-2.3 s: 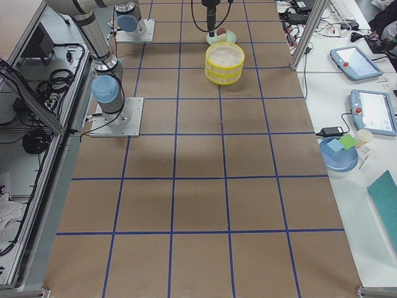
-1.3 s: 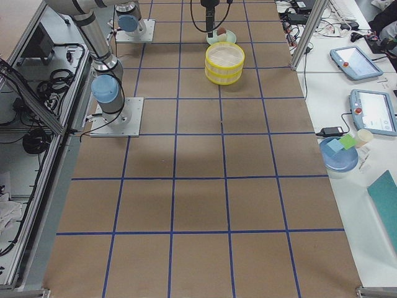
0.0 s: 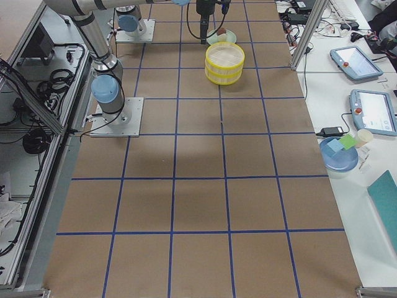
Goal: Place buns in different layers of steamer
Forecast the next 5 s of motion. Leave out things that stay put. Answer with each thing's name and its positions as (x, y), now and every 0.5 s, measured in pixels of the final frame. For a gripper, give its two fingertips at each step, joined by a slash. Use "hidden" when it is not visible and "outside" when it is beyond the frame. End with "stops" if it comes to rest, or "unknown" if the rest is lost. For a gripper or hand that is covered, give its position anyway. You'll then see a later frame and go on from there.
robot's left gripper: outside outside outside outside outside/(216, 2) (223, 6)/(226, 13) (226, 20)/(229, 27) (224, 30)/(228, 36) (223, 35)/(227, 41) (222, 38)/(226, 45) (222, 39)/(225, 45)
robot's right gripper: (205, 34)/(203, 45) (200, 30)/(197, 41) (194, 21)/(191, 32) (198, 22)/(195, 33) (205, 26)/(202, 37) (215, 29)/(214, 42) (218, 40)/(218, 52) (225, 56)/(224, 67) (223, 62)/(222, 72) (227, 67)/(225, 75) (226, 70)/(225, 75)

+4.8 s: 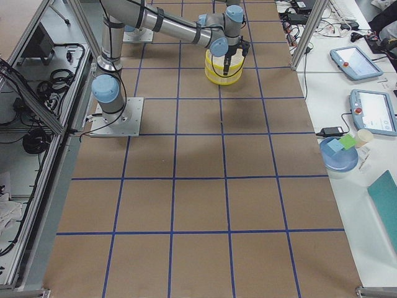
yellow steamer layer with cloth liner: (225, 59) (223, 54) (221, 49) (214, 41) (205, 32) (201, 29) (201, 31) (200, 31) (203, 32) (210, 35) (223, 42)
white bun: hidden hidden hidden hidden hidden (229, 52) (230, 57) (236, 60) (238, 61) (238, 61) hidden
robot's left gripper: (221, 39)/(225, 46) (224, 37)/(225, 40) (227, 32)/(227, 33) (230, 31)/(231, 31) (232, 42)/(232, 42) (228, 56)/(228, 56) (228, 54)/(230, 57) (228, 49)/(232, 54) (230, 44)/(233, 49) (232, 28)/(234, 35) (228, 20)/(228, 30)
robot's right gripper: (227, 68)/(225, 76) (226, 72)/(225, 73) (223, 64)/(222, 65) (212, 51)/(212, 52) (203, 40)/(203, 41) (204, 43)/(204, 44) (202, 45)/(202, 46) (201, 44)/(201, 45) (202, 44)/(202, 45) (215, 48)/(215, 49) (230, 53)/(231, 53)

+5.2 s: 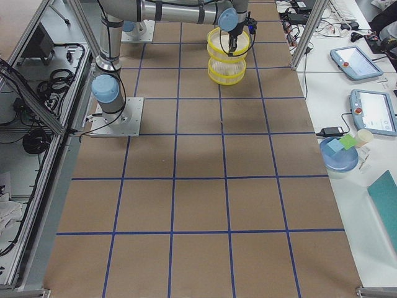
yellow steamer layer with cloth liner: (228, 45) (230, 53) (231, 57) (230, 59) (228, 60) stops
robot's left gripper: (225, 21)/(225, 31) (222, 25)/(221, 35) (221, 26)/(220, 36) (221, 28)/(220, 38) (220, 30)/(220, 39) (221, 32)/(220, 37) (223, 30)/(223, 32) (227, 25)/(227, 26) (227, 24)/(227, 25) (226, 20)/(226, 21) (225, 18)/(225, 19)
robot's right gripper: (230, 56)/(230, 57) (232, 64)/(232, 64) (233, 68)/(233, 69) (232, 71)/(232, 71) (229, 72)/(229, 73) (229, 70)/(229, 71) (229, 70)/(229, 70) (230, 70)/(230, 71) (229, 71)/(229, 72) (228, 72)/(228, 72) (227, 63)/(228, 69)

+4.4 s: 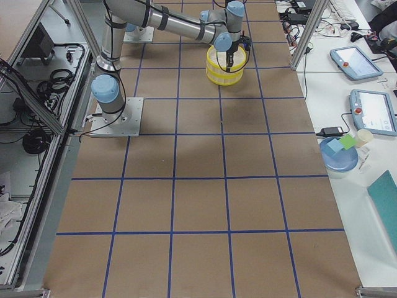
brown bun: hidden hidden hidden (230, 23) (225, 33) (220, 43) (215, 54) stops
robot's left gripper: (226, 21)/(227, 22) (225, 19)/(225, 19) (226, 18)/(226, 19) (229, 25)/(229, 25) (230, 37)/(230, 38) (230, 45)/(231, 47) (229, 39)/(231, 42) (229, 22)/(231, 27) outside/(225, 7) outside outside
robot's right gripper: (228, 72)/(228, 72) (228, 68)/(228, 71) (221, 42)/(222, 53) (215, 23)/(214, 35) (211, 24)/(210, 36) (213, 27)/(211, 40) (213, 28)/(211, 41) (213, 27)/(211, 40) (214, 26)/(212, 39) (214, 31)/(212, 43) (214, 40)/(212, 50)

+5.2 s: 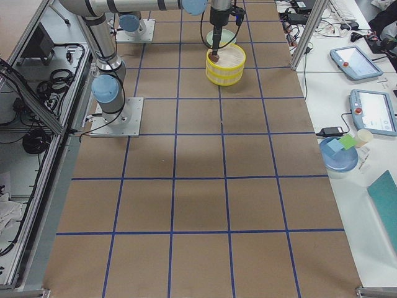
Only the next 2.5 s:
robot's right gripper: (216, 44)/(214, 55) (224, 50)/(223, 59) (222, 51)/(219, 59) (224, 51)/(222, 59) (213, 34)/(213, 43) (206, 29)/(207, 39)

